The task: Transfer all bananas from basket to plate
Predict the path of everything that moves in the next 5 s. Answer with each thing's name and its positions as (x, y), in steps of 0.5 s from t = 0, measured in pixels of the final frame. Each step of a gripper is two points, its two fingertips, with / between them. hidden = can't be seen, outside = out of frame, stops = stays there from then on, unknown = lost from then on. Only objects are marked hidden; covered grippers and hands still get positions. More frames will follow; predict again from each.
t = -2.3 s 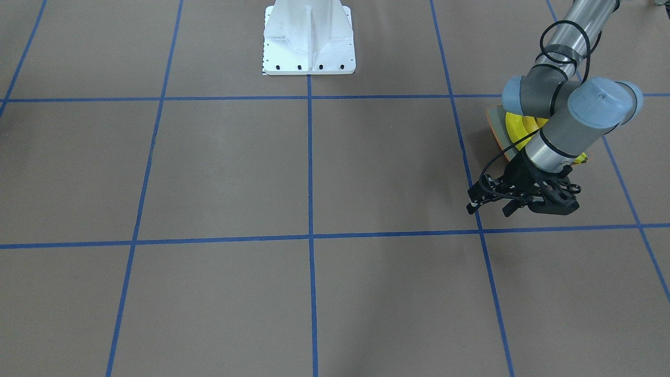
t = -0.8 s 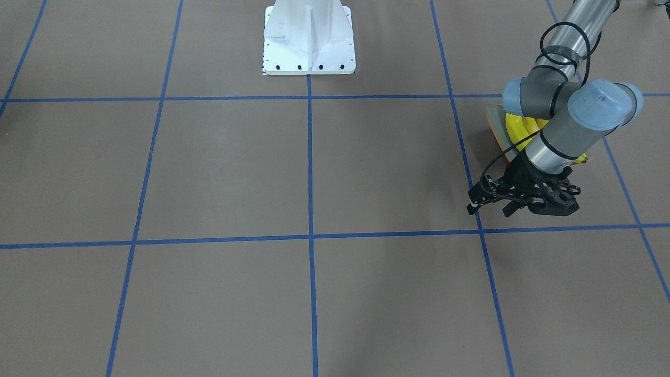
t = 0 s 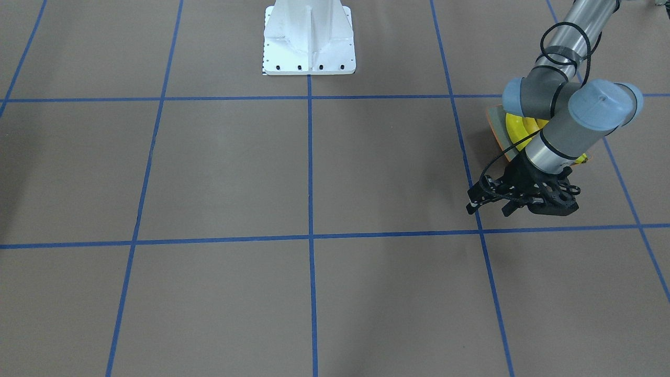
yellow banana: hidden hidden hidden hidden (253, 143) (269, 132) (285, 122) (288, 118) stops
robot's left gripper: (502, 215)/(469, 212) (496, 214)/(463, 211) (471, 207)/(439, 205) (412, 166)/(381, 162) (374, 136)/(344, 129) (351, 125)/(320, 115) (337, 120)/(305, 110) (322, 122)/(288, 113) (313, 121)/(279, 111) (307, 116)/(275, 107) (298, 115)/(276, 109)
robot's right gripper: outside outside (75, 268)/(55, 265) (182, 214)/(165, 211) (249, 175)/(232, 173) (276, 159)/(259, 159) (284, 151)/(267, 152) (288, 146)/(272, 148) stops

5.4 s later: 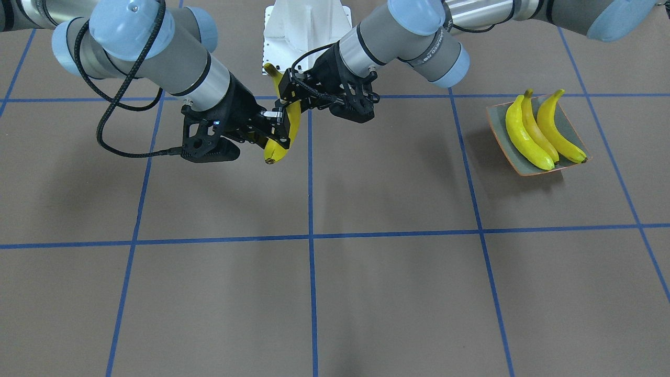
yellow banana: (287, 115) (286, 117) (331, 128) (383, 137) (434, 136) (485, 135) (518, 135) (519, 139) (519, 140) (517, 140) (513, 140)
robot's left gripper: (292, 114)/(276, 109) (293, 115)/(277, 110) (307, 123)/(292, 121) (389, 124)/(379, 127) (462, 123)/(457, 129) (497, 119)/(492, 127) (509, 122)/(503, 129) (509, 125)/(503, 133) (513, 128)/(506, 135) (514, 126)/(505, 135) (533, 121)/(517, 135)
robot's right gripper: (288, 145)/(271, 147) (294, 141)/(263, 145) (272, 141)/(233, 145) (221, 170)/(184, 169) (196, 193)/(159, 188) (187, 199)/(150, 194) (186, 200)/(150, 195) (185, 201)/(149, 195) (185, 201)/(149, 195) (185, 201)/(149, 195) (179, 202)/(142, 197)

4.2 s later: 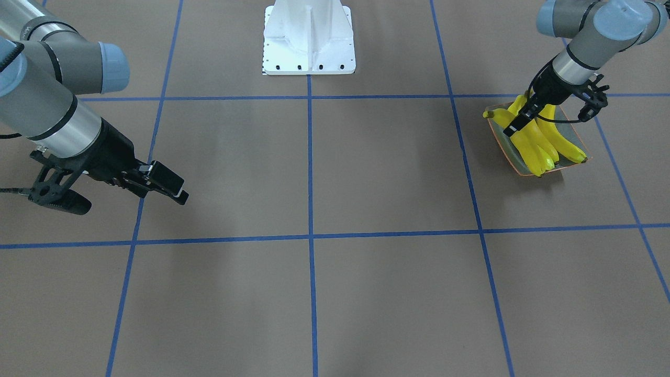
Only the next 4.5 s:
robot's left gripper: (512, 128)/(506, 135) (520, 121)/(506, 135) (557, 126)/(538, 138) (626, 143)/(593, 153) outside/(655, 149) outside outside stops
robot's right gripper: (185, 201)/(149, 195) (185, 201)/(149, 195) (158, 207)/(121, 201) (83, 212)/(43, 210) outside outside outside outside outside outside

